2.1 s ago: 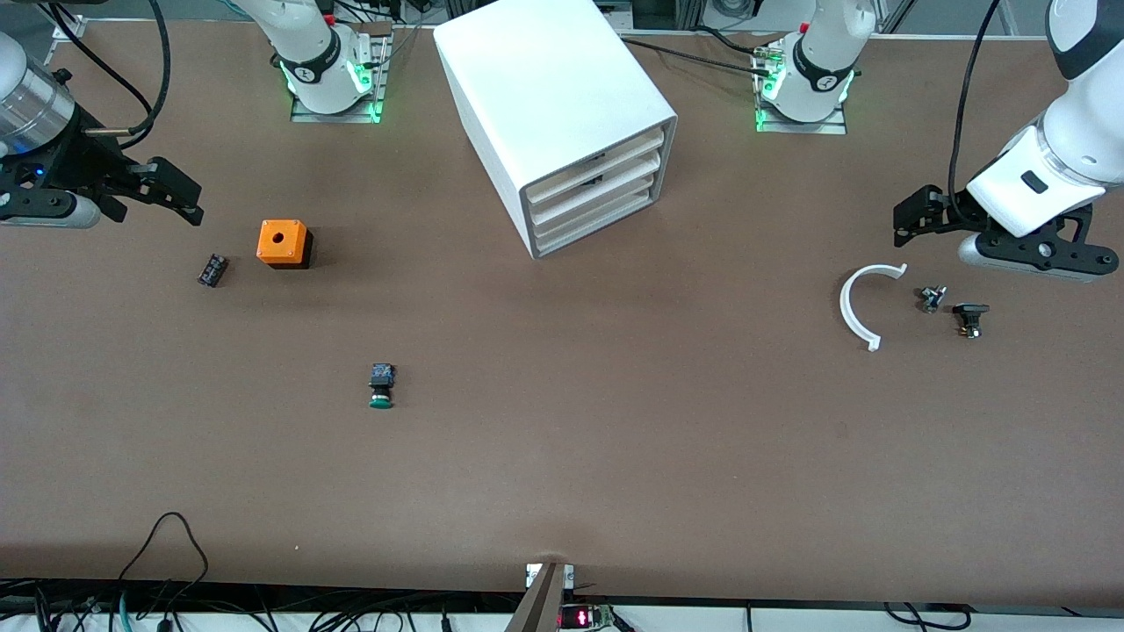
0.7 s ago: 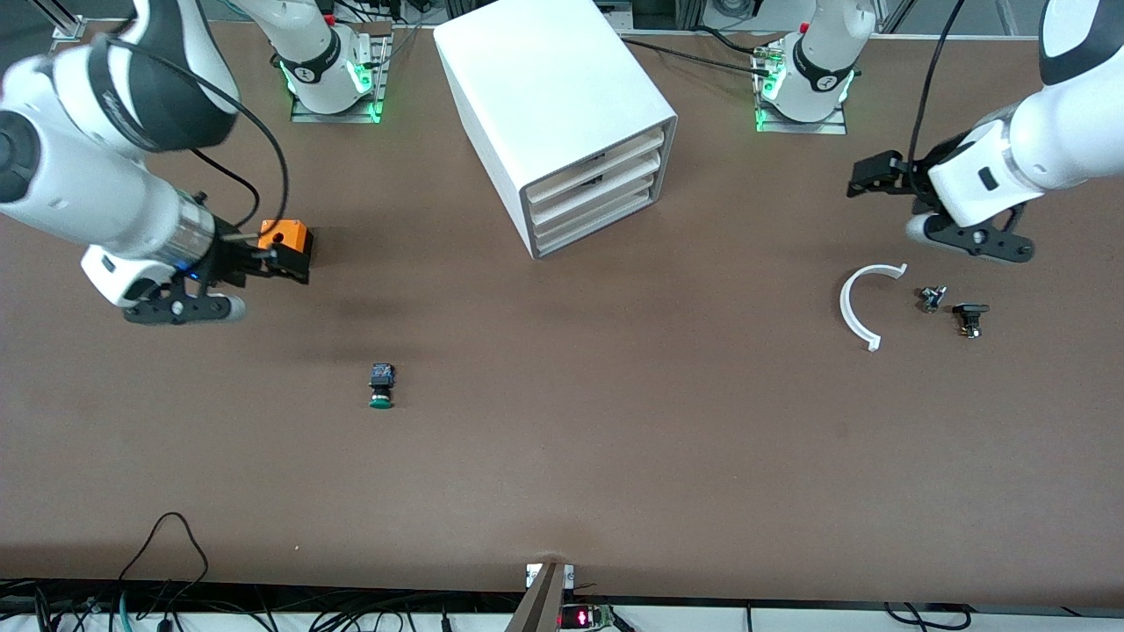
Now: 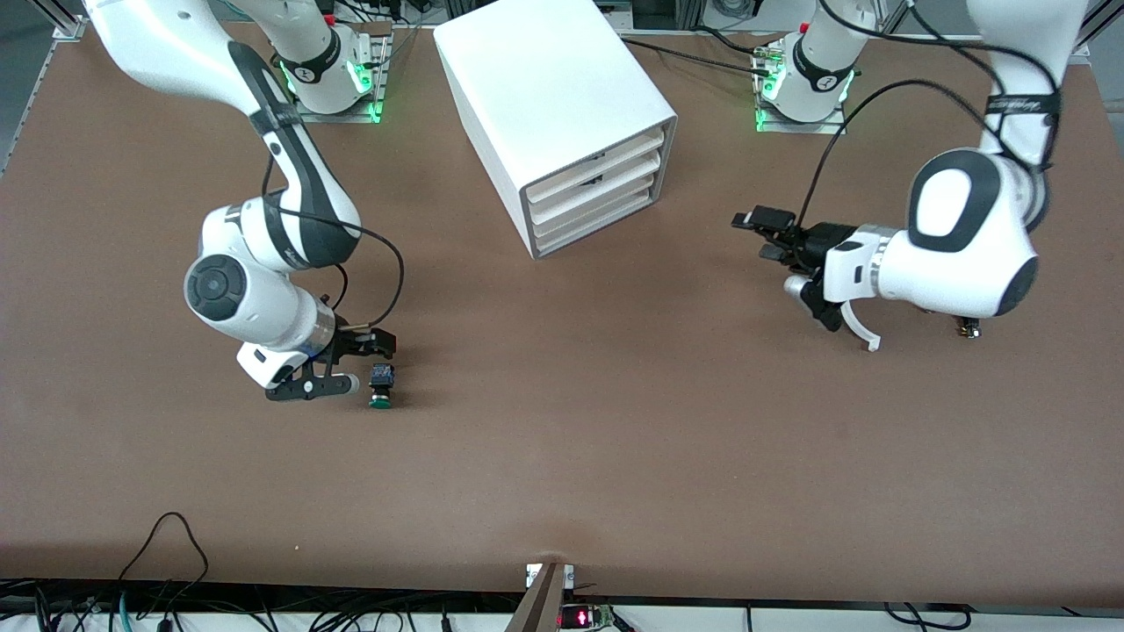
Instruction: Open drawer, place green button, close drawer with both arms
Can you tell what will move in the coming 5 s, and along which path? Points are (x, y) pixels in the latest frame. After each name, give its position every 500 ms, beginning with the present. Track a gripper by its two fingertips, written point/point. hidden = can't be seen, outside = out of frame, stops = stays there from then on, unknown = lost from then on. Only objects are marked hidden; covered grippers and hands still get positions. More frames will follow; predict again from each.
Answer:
green push button: (381, 386) (381, 386) (381, 386) (381, 387) (379, 390) (370, 389) (380, 382) (426, 361) (490, 332) (547, 305) (605, 277)
white drawer: (564, 167) (564, 167) (564, 167) (564, 167) (564, 167) (564, 167) (572, 176) (596, 208) (615, 236) stops
robot's left gripper: (735, 220)/(761, 248) (682, 222)/(699, 249) (649, 215)/(659, 238) (619, 203)/(624, 222) (609, 196)/(611, 211) (608, 196)/(608, 201) (614, 205)/(615, 209) (648, 247)/(649, 250) (671, 277)/(674, 283) (707, 276)/(724, 297) (766, 271)/(808, 286)
robot's right gripper: (337, 358)/(386, 353) (350, 373)/(396, 368) (355, 377)/(397, 373) (368, 378)/(387, 377) (369, 383)/(389, 382) (358, 380)/(379, 381) (373, 360)/(395, 365) (421, 343)/(441, 354) (499, 306)/(517, 321) (573, 264)/(587, 282) (626, 255)/(637, 272)

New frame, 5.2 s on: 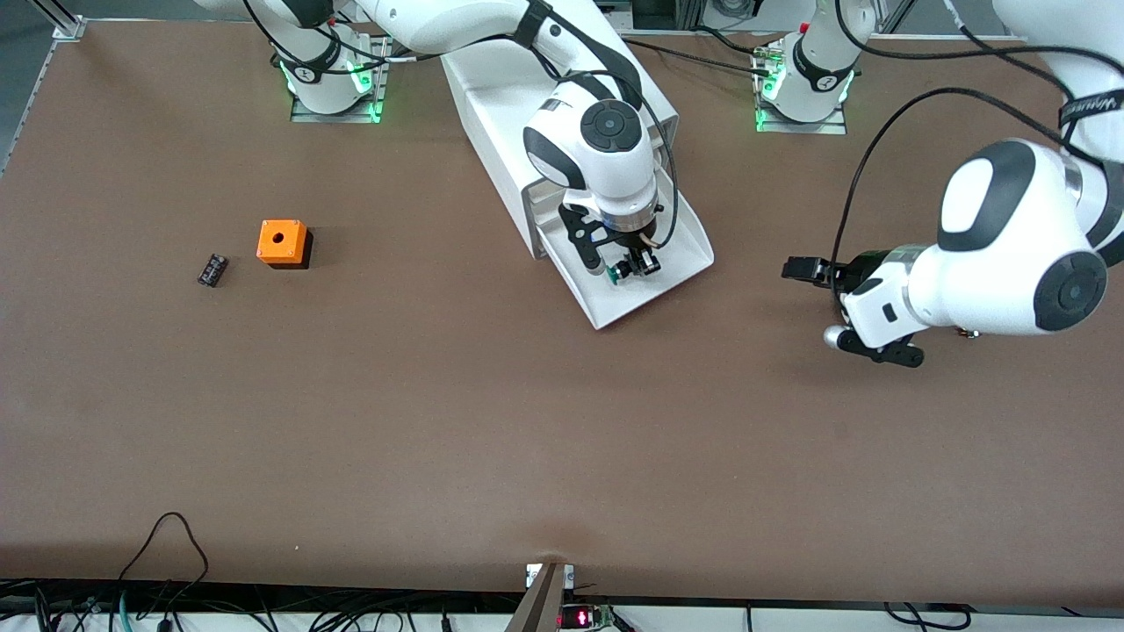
green push button: (625, 267) (633, 275) (634, 277) (634, 277) (634, 277) (634, 277) (627, 271) (616, 260) (599, 231) hidden hidden
white drawer: (618, 241) (618, 241) (618, 241) (618, 241) (618, 241) (618, 241) (611, 233) (599, 219) (581, 191) (568, 172) (564, 167)
robot's left gripper: (786, 271)/(836, 284) (820, 273)/(882, 288) (820, 275)/(882, 290) (782, 293)/(844, 289) (716, 325)/(766, 311) (669, 326)/(711, 306) (644, 322)/(683, 300) (616, 297)/(655, 278) (598, 271)/(638, 253) (581, 248)/(621, 231) (572, 231)/(613, 216)
robot's right gripper: (634, 254)/(644, 271) (639, 262)/(647, 279) (624, 262)/(644, 301) (553, 293)/(588, 331) (404, 325)/(451, 358) (290, 324)/(347, 341) (206, 292)/(268, 299) (173, 265)/(238, 271) (163, 251)/(228, 256) (152, 239)/(219, 244) (144, 231)/(211, 237)

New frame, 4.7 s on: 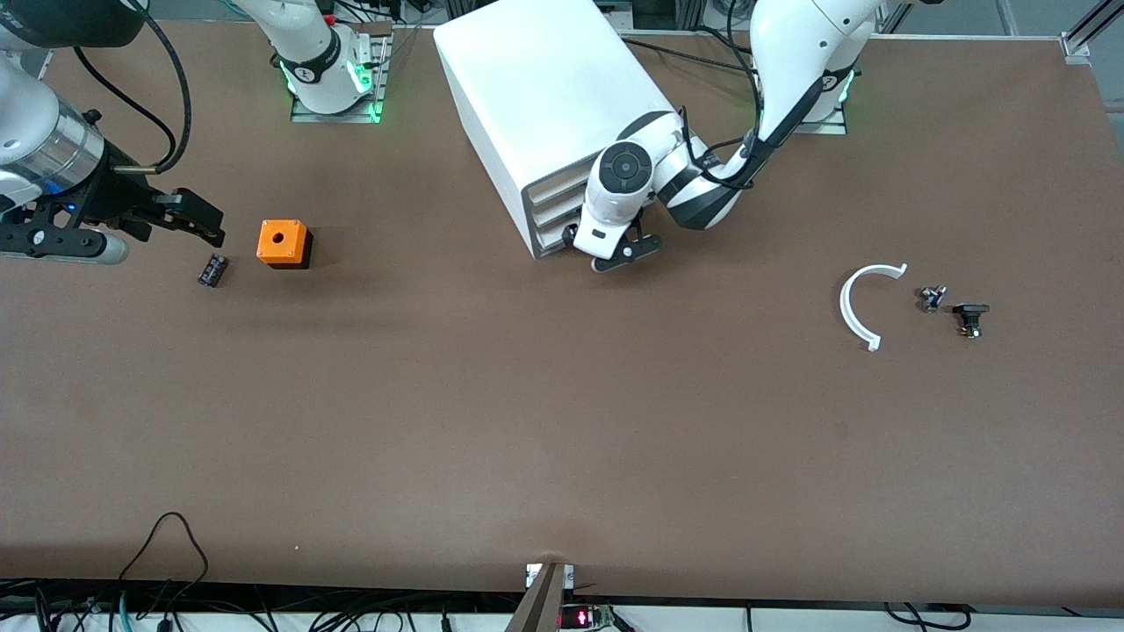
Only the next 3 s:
robot's left gripper: (577, 240)/(618, 224) (575, 230)/(616, 214) (607, 254)/(653, 242) (682, 272)/(738, 271) (825, 258)/(891, 272) (907, 226)/(978, 238) (912, 245)/(983, 257)
robot's right gripper: (151, 235)/(217, 241) (129, 225)/(197, 232) stops

